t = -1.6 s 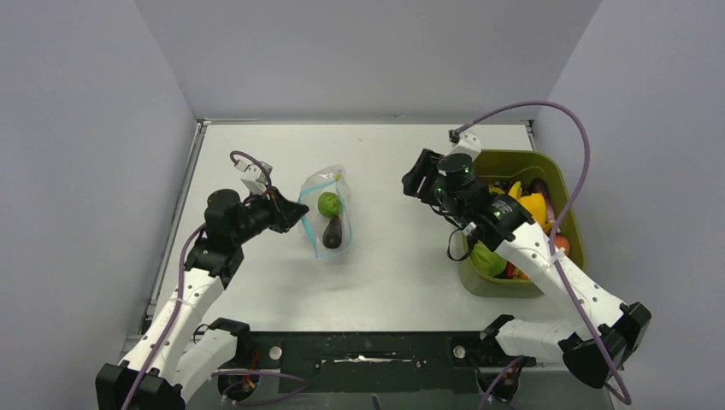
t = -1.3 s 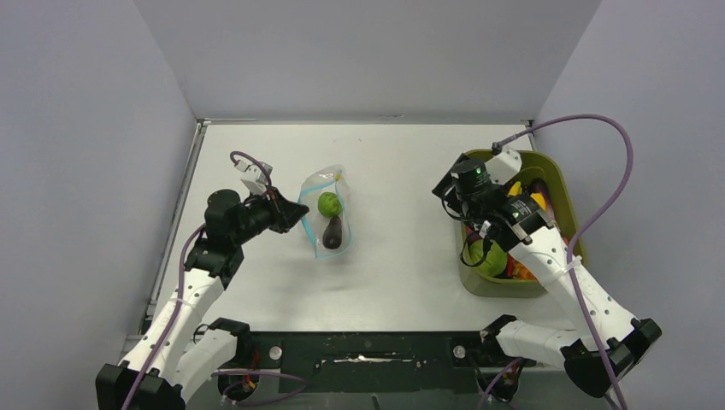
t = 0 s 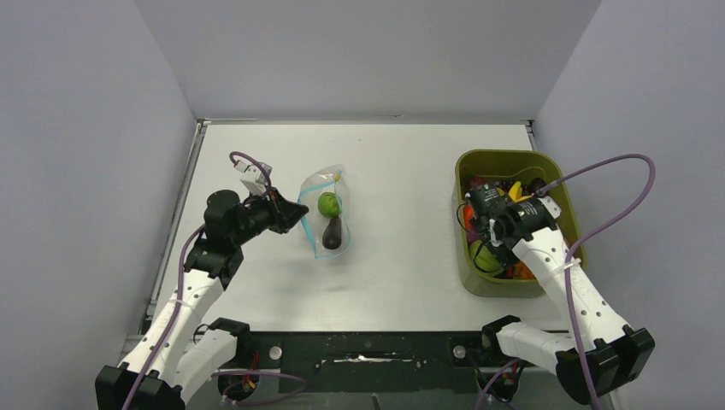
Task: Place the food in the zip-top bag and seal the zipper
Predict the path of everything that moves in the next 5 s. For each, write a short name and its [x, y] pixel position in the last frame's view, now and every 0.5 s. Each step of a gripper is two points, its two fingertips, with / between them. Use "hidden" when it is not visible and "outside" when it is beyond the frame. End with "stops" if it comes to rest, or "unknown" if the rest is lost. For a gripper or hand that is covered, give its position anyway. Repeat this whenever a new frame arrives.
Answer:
light green cabbage: [488, 256] [489, 257] [489, 257] [489, 257] [489, 255] [491, 244] [496, 227] [481, 214] [451, 203] [420, 194] [377, 204]
right gripper: [480, 243]/[500, 255] [480, 244]/[501, 259] [480, 245]/[502, 263] [480, 246]/[502, 265] [481, 241]/[503, 262] [486, 230]/[506, 252] [491, 214]/[508, 236] [477, 201]/[490, 224] [446, 193]/[456, 215] [414, 185]/[421, 207] [372, 197]/[383, 217]

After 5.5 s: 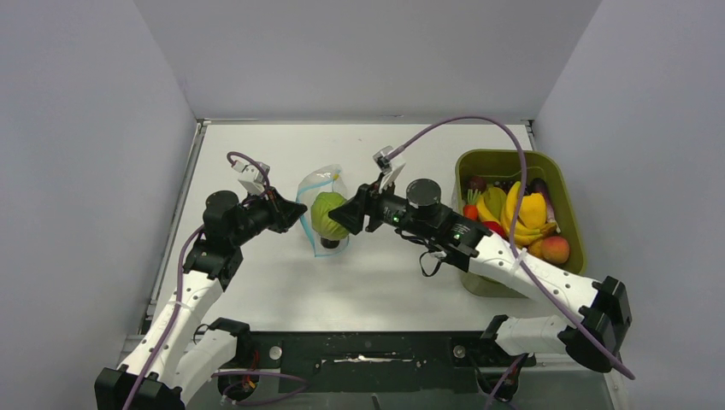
small dark eggplant: [330, 233] [330, 233] [330, 233] [325, 236] [321, 239] stops
light green cabbage: [331, 215] [331, 212] [326, 211] [325, 217] [324, 224] stops
right gripper: [328, 212]/[343, 229] [330, 211]/[342, 229] [323, 210]/[337, 228] [325, 208]/[338, 227] [328, 206]/[339, 226] [330, 205]/[340, 225] [335, 210]/[345, 230] [342, 224]/[351, 240] [346, 234]/[355, 248] [344, 235]/[353, 249] [342, 230]/[351, 243]

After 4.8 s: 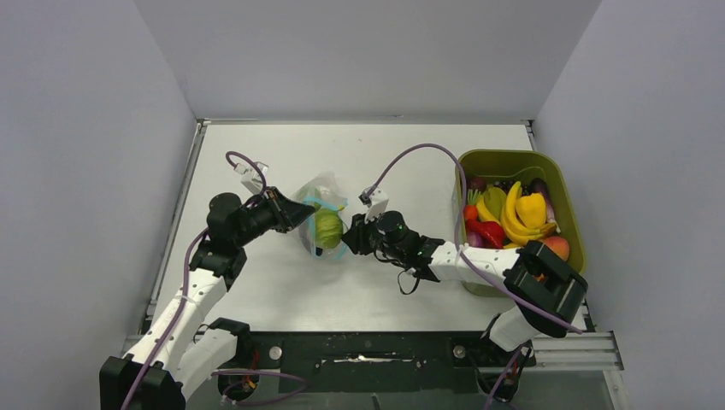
small round green fruit: [323, 200] hidden hidden [323, 213] [312, 214] stops
light green cabbage: [325, 229] [324, 225] [323, 219] [312, 220] [302, 226] stops
left gripper: [315, 207]/[314, 211] [313, 202]/[312, 205] [310, 194]/[309, 198] [308, 195]/[306, 199] [305, 199]/[303, 203] stops
right gripper: [342, 236]/[351, 249] [344, 213]/[351, 223] [347, 186]/[350, 191] [350, 182]/[355, 190] [351, 181]/[362, 196] [385, 170]/[392, 186] [434, 169]/[447, 183] [491, 171]/[509, 184] [519, 180]/[534, 197] [525, 188]/[538, 214] [528, 188]/[539, 218]

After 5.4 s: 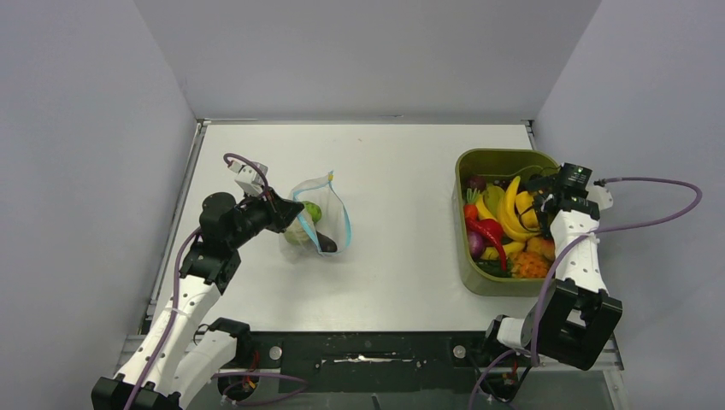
clear zip-top bag with blue zipper: [316, 216] [317, 217] [318, 218] [323, 224] stops
small dark eggplant: [324, 241] [325, 242] [326, 243] [331, 249] [333, 251] [333, 251] [334, 251] [336, 251] [336, 251] [335, 248] [336, 242]
left gripper: [304, 204]/[302, 208] [305, 205]/[304, 209] [307, 206]/[306, 210] [316, 211]/[315, 215] [318, 212]/[317, 216] [318, 212]/[317, 216] [317, 212]/[316, 216] [316, 212]/[315, 215] [315, 211]/[314, 215] [314, 209]/[313, 213] [313, 203]/[312, 207]
right gripper: [529, 188]/[540, 220] [520, 192]/[544, 216] [510, 196]/[548, 212] [505, 195]/[554, 205] [503, 199]/[551, 202] [505, 199]/[549, 201] [506, 199]/[547, 200] [507, 198]/[545, 200] [500, 194]/[537, 194] [481, 189]/[518, 187] [436, 191]/[464, 187]

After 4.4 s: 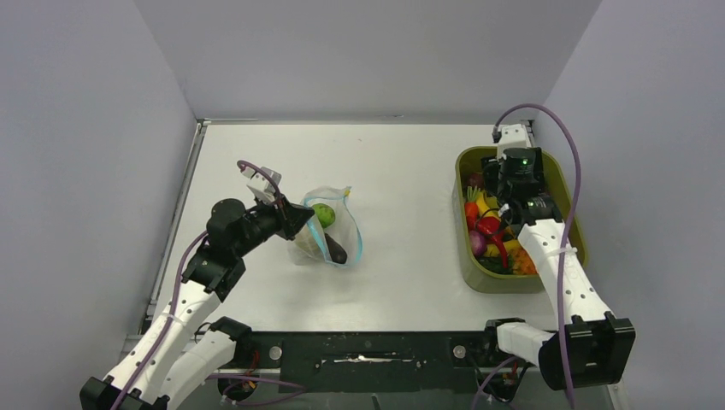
small dark eggplant: [335, 249] [336, 243] [336, 239] [336, 240] [336, 240] [337, 238] [339, 235] [338, 236] stops
yellow bell pepper: hidden hidden [415, 181] [380, 190] [344, 199] [334, 207] [331, 215] [326, 215] stops
right gripper: [488, 189]/[526, 187] [443, 191]/[472, 187] [401, 194]/[425, 187] [370, 201]/[393, 188] [339, 207]/[361, 189] [330, 212]/[348, 207] [328, 215]/[342, 229] [353, 202]/[370, 216] [399, 184]/[418, 188] [436, 186]/[457, 188] [461, 198]/[483, 199]

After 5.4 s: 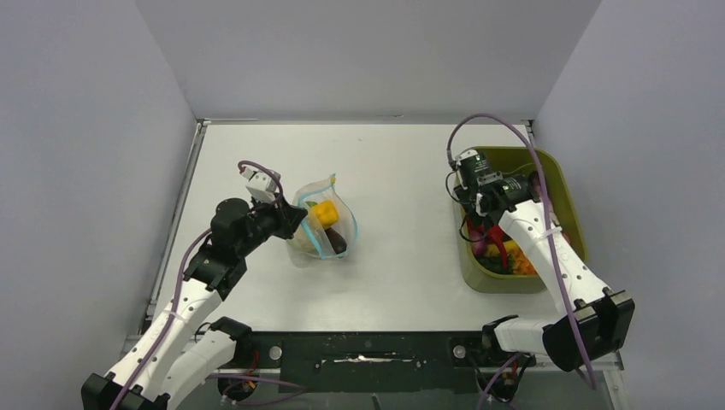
right gripper: [467, 205]/[486, 206] [467, 214]/[484, 219] [468, 219]/[484, 226] [470, 219]/[486, 228] [472, 220]/[488, 230] [472, 220]/[487, 229] [473, 219]/[487, 227] [477, 216]/[490, 223] stops

